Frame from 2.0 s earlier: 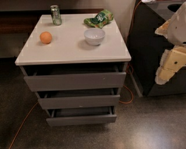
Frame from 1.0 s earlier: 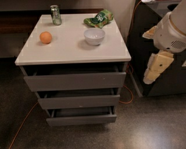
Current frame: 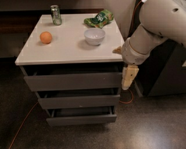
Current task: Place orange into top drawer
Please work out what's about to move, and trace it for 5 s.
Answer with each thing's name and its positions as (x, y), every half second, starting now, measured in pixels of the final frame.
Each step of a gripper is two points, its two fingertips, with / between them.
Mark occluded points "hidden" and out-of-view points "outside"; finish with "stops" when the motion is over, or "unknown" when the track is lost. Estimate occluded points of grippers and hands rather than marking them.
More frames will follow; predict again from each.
gray drawer: (76, 71) (76, 71) (76, 71) (76, 71) (76, 71) (76, 71) (76, 71) (76, 72) (76, 75) (76, 77) (76, 78)
robot gripper: (113, 52)/(125, 89) (107, 58)/(120, 93) (101, 65)/(116, 97) (100, 66)/(113, 98) (99, 68)/(111, 98) (97, 68)/(106, 93) (98, 72)/(101, 86) (98, 73)/(99, 82) (99, 76)/(100, 84) (101, 79)/(102, 87) (102, 80)/(103, 87)

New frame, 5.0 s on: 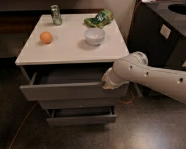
gray drawer: (76, 78) (75, 79) (75, 81) (75, 84) (75, 86) (75, 87) (75, 88) (74, 89) (75, 91) stops
robot gripper: (102, 80)/(103, 87) (102, 82)/(103, 89) (102, 85)/(103, 92) (101, 89)/(102, 97) (101, 92)/(102, 100) (101, 92)/(102, 101) (101, 94)/(102, 103) (100, 96)/(101, 105) (99, 97)/(103, 117) (96, 94)/(104, 130) (91, 83)/(101, 125)

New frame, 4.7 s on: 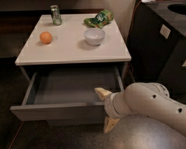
orange: (46, 38) (46, 38) (46, 38) (45, 40) (44, 42) (44, 42) (44, 42) (44, 42) (44, 42) (44, 41) (44, 39)
gray drawer: (75, 92) (75, 92) (75, 92) (74, 96) (74, 100) stops
robot gripper: (95, 89)/(105, 132) (90, 79)/(100, 121) (81, 68)/(88, 108) (74, 59)/(79, 99) (71, 56)/(75, 94) (65, 48)/(66, 82) (59, 39)/(54, 68) (54, 33)/(44, 57) (49, 35)/(41, 51) (45, 37)/(40, 47) (44, 35)/(39, 44)

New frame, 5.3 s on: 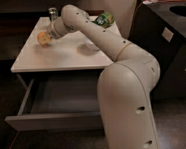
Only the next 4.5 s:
orange: (44, 38) (44, 42) (47, 53) (50, 64) (53, 75) (59, 86) (66, 92) (70, 95) (72, 95) (73, 95)
robot gripper: (43, 34)/(39, 42) (44, 37)/(38, 46) (49, 46)/(41, 59) (52, 56)/(45, 71) (55, 67)/(48, 82) (60, 78)/(54, 94) (67, 85)/(62, 100) (71, 88)/(67, 102) (72, 88)/(68, 102) (73, 88)/(69, 102)

